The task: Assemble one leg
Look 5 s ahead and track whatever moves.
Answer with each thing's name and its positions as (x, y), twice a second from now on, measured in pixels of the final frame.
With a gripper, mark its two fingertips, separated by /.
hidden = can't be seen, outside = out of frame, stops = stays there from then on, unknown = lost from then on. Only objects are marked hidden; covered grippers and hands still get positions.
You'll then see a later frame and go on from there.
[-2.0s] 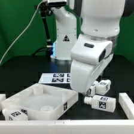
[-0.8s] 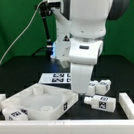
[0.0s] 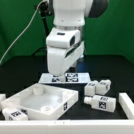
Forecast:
white square tabletop: (42, 102) (42, 102) (42, 102) (45, 102) (48, 103) (51, 104) (57, 104) (61, 105) (61, 106) stops
white table leg with tags: (101, 103) (101, 103) (101, 103) (101, 103) (101, 103) (102, 103) (105, 103) (107, 104) (108, 104) stops
white table leg with tags: (15, 117) (15, 117) (15, 117) (15, 117) (15, 118) (14, 119) (12, 120) (10, 121) stops
gripper: (65, 82)/(72, 73) (62, 83)/(70, 76) (52, 89)/(65, 83) (52, 96)/(62, 89) (60, 93)/(61, 92) (62, 93)/(63, 92) (64, 94)/(64, 93) (70, 95)/(70, 94) (69, 95)/(70, 94) (70, 87)/(74, 81) (69, 87)/(76, 81)

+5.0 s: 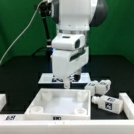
white table leg with tags: (91, 88) (91, 88) (91, 88) (91, 88) (91, 88) (91, 88) (91, 88) (91, 88) (91, 85) (90, 82) (87, 72)
gripper: (69, 87)/(76, 81) (68, 86)/(86, 83) (70, 85)/(90, 83) (61, 85)/(80, 86) (66, 83)/(85, 84) (70, 81)/(89, 82) (75, 83)/(95, 85) (79, 88)/(98, 90) (83, 89)/(97, 91) (85, 86)/(94, 87) (81, 69)/(90, 68)

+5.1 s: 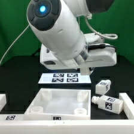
white table leg with tags: (86, 69) (80, 69) (76, 68) (70, 72) (69, 74) (81, 83) (81, 88) (81, 93) (81, 97) (80, 98) (80, 98)
gripper: (81, 70)/(90, 69) (75, 69)/(84, 68) (69, 65)/(80, 63) (64, 64)/(75, 64) (63, 65)/(74, 64) (74, 74)/(86, 73) (75, 79)/(87, 78) (75, 86)/(86, 85) (75, 89)/(87, 89) (70, 89)/(88, 89) (64, 74)/(93, 72)

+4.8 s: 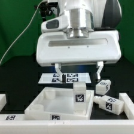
white square tabletop: (62, 105) (62, 105) (62, 105) (62, 105) (62, 105) (62, 105) (62, 105) (64, 108) (66, 109) (68, 109) (68, 109)
white table leg with tags: (80, 98) (80, 98) (80, 98) (79, 98) (78, 98) (78, 98) (78, 98) (84, 98) (89, 98) (92, 99) (93, 99)
gripper: (66, 82)/(93, 81) (67, 76)/(95, 74) (60, 84)/(87, 81) (61, 84)/(88, 81) (62, 88)/(89, 85) (70, 88)/(82, 86) (71, 87)/(82, 87) (76, 87)/(86, 88) (87, 86)/(92, 89) (81, 85)/(99, 89) (78, 88)/(104, 88)

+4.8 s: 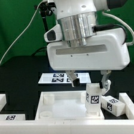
white square tabletop: (68, 109) (68, 109) (69, 109) (69, 109) (71, 109) (79, 109) (81, 109) (81, 109) (81, 109) (81, 109) (82, 109)
white table leg with tags: (93, 99) (93, 99) (93, 99) (93, 99) (94, 99) (103, 99) (106, 99) (106, 99) (106, 99) (106, 99) (107, 99)
white table leg with tags: (112, 105) (112, 105) (112, 105) (112, 105) (112, 105) (114, 105) stops
gripper: (79, 86)/(101, 88) (78, 89)/(106, 88) (77, 94)/(104, 91) (85, 93)/(97, 92) (88, 93)/(100, 93) (100, 91)/(108, 94) (96, 90)/(117, 95) (93, 92)/(119, 94) (93, 94)/(119, 90) (99, 93)/(113, 91) (101, 93)/(113, 92)

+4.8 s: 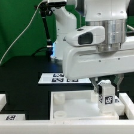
white square tabletop: (81, 109) (82, 109) (84, 109) (85, 109) stops
white table leg with tags: (107, 99) (108, 100) (109, 100) (110, 100) (110, 100) (110, 100) (109, 100) (110, 100) (109, 100) (110, 101) (111, 101)
white table leg with tags: (115, 104) (116, 104) (117, 104) (118, 104) stops
gripper: (101, 93)/(112, 91) (103, 93)/(115, 93) (107, 91)/(116, 94) (101, 91)/(120, 95) (96, 93)/(124, 93) (96, 94)/(122, 89) (104, 93)/(114, 90) (104, 93)/(115, 92) (103, 92)/(114, 93) (101, 91)/(115, 94) (94, 91)/(121, 94)

